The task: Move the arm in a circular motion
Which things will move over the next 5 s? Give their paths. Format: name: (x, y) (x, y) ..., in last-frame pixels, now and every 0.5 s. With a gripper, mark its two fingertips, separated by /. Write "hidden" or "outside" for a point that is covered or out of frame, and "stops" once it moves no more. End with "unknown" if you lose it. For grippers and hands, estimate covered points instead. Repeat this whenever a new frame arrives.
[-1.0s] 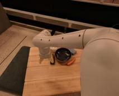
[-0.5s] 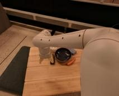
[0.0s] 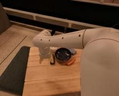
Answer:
robot's right gripper: (41, 63)/(53, 62) (41, 63)/(53, 62) (41, 63)/(53, 62) (51, 56)/(62, 56) (57, 51)/(68, 50) (63, 46)/(74, 46) (59, 41)/(68, 39) (47, 45)/(56, 42) (48, 53)/(58, 49) (65, 50)/(75, 47) (62, 44)/(72, 41)

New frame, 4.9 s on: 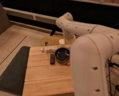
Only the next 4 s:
robot's right gripper: (65, 44)/(75, 42) (52, 46)/(60, 42) (43, 51)/(53, 47) (54, 54)/(65, 51) (69, 45)/(80, 44) (58, 43)/(67, 40) (45, 50)/(54, 45) (43, 55)/(53, 50) (60, 53)/(71, 50)

